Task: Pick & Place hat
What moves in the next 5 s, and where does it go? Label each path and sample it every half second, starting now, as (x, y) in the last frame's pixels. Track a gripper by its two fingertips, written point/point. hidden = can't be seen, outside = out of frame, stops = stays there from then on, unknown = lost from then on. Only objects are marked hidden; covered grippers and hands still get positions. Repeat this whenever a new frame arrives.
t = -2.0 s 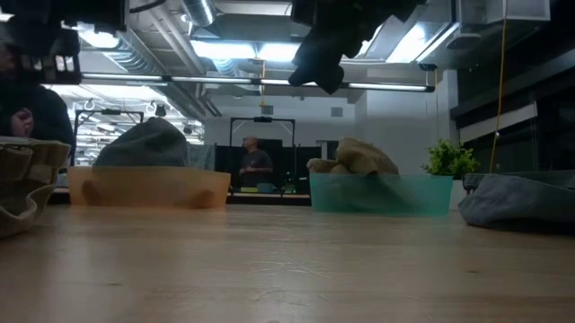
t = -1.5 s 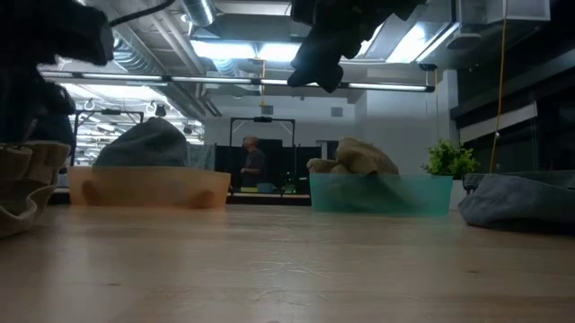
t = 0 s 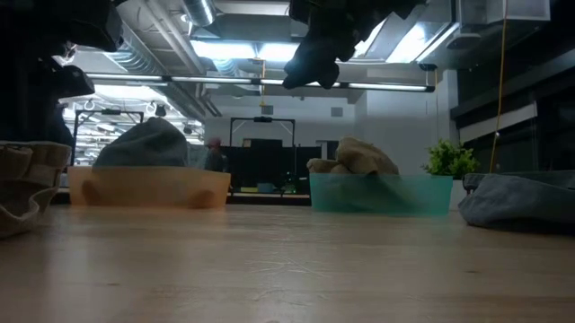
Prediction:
tan baseball cap: (18, 185) (22, 181) (25, 178) (112, 126) (139, 52) (152, 49) (165, 46) (188, 56) (217, 76) (246, 95) (275, 129)
robot's left gripper: (38, 142)/(19, 136) (37, 164)/(17, 162) (54, 183)/(53, 183) (166, 56)/(166, 56) outside outside outside outside outside (185, 16)/(186, 10) (192, 8)/outside
robot's right gripper: (288, 73)/(286, 86) (287, 74)/(286, 86) (287, 73)/(285, 86) (270, 28)/(270, 53) outside/(246, 26) outside/(229, 51) outside/(224, 53) (223, 15)/(224, 36) (235, 28)/(235, 33) (262, 43)/(263, 46) (285, 93)/(286, 95)

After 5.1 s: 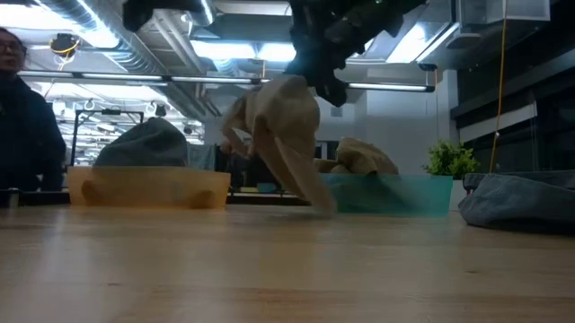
tan baseball cap: (280, 136) (252, 117) (252, 130) (255, 122) (258, 124) (254, 123) (245, 117) (180, 112) (190, 106) (196, 153) (195, 155)
robot's left gripper: (202, 10)/outside (244, 79)/(254, 66) (252, 82)/(261, 66) (270, 51)/(278, 35) (278, 93)/(287, 80) (271, 98)/(277, 91) (267, 60)/(267, 60) (191, 32)/(191, 32) (195, 34)/(195, 34) (159, 87)/(159, 87) (163, 95)/(163, 95)
robot's right gripper: (280, 87)/(281, 90) (264, 59)/(264, 62) (271, 76)/(272, 78) (264, 70)/(265, 72) (262, 69)/(263, 71) (262, 69)/(263, 71) (260, 55)/(262, 62) (255, 14)/(254, 44) (245, 26)/(247, 71) (228, 98)/(238, 136) (211, 116)/(226, 150)

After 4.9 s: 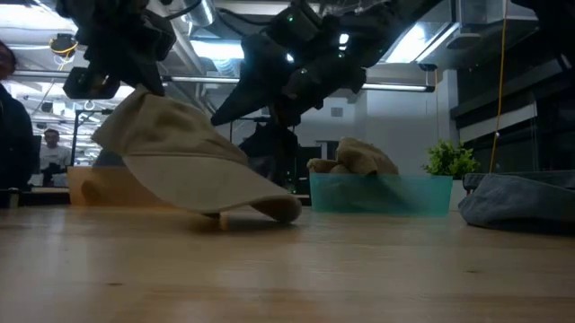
tan baseball cap: (190, 157) (216, 148) (208, 144) (237, 128) (302, 75) (346, 82) (382, 102) (396, 121) (392, 123) (389, 126) (386, 139)
robot's left gripper: (158, 98)/(158, 97) (200, 74)/(200, 74) (198, 68)/(199, 68) (181, 80)/(185, 70) (179, 83)/(186, 68) stops
robot's right gripper: (215, 122)/(230, 156) (208, 107)/(222, 144) (214, 117)/(217, 126) (241, 100)/(241, 101) (300, 49)/(300, 50) (352, 63)/(352, 63) (375, 86)/(375, 86) (389, 108)/(389, 108) (385, 108)/(385, 108) (383, 108)/(383, 108) (374, 123)/(374, 123)

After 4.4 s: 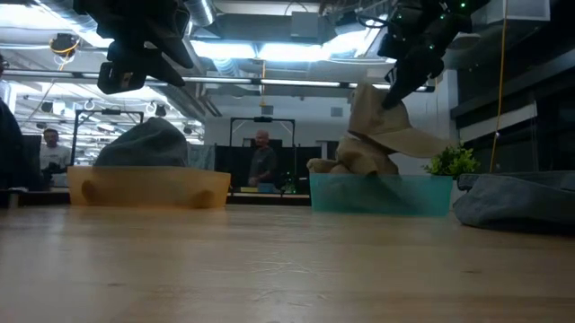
tan baseball cap: (390, 124) (386, 137) (383, 149) (383, 156) (385, 153) (385, 151) (385, 151) (385, 151) (385, 151) stops
robot's right gripper: (383, 108)/(383, 108) (378, 118)/(378, 118) (373, 151)/(373, 151) (386, 151)/(386, 151) (387, 148)/(387, 150) (389, 116)/(389, 123) (379, 80)/(379, 86) (349, 77)/(349, 78) (351, 117)/(351, 117) (365, 144)/(365, 144) (382, 176)/(382, 176)

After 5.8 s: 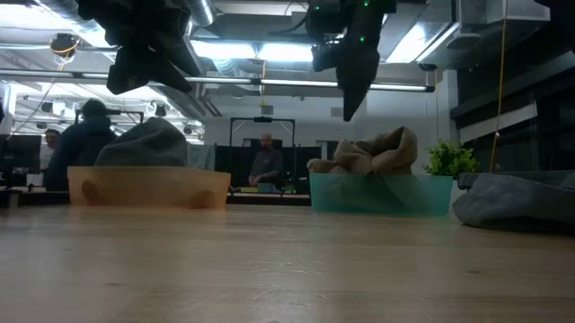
tan baseball cap: (388, 160) (388, 160) (389, 161) (387, 163) (381, 162) (375, 162) stops
robot's right gripper: (346, 121)/(346, 121) (368, 116)/(369, 117) (382, 136)/(386, 134) (379, 153)/(382, 148) (364, 148)/(364, 147) (347, 140)/(349, 138) (336, 142)/(341, 141) (331, 142)/(342, 140) (325, 75)/(332, 77) (390, 47)/(391, 64) (535, 57)/(519, 85)

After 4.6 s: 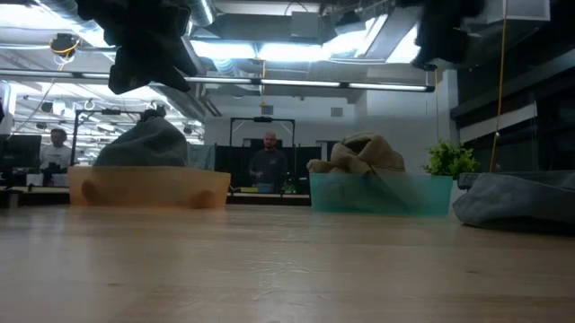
gray baseball cap: (522, 202) (522, 202) (522, 202) (522, 202) (521, 204) (518, 197) (470, 154) (395, 93) (319, 32) (314, 30) (311, 29)
robot's left gripper: (188, 89)/(193, 76) (187, 89)/(193, 76) (183, 87)/(188, 73) (182, 87)/(187, 73) (182, 87)/(187, 73) (182, 87)/(187, 73) (185, 82)/(189, 67) (234, 31)/(234, 17) (239, 33)/(244, 16) (253, 24)/(257, 1) (267, 23)/(271, 0)
robot's right gripper: (411, 47)/(411, 66) (564, 69)/(544, 97) outside outside outside outside (497, 96)/(496, 96) outside outside outside outside

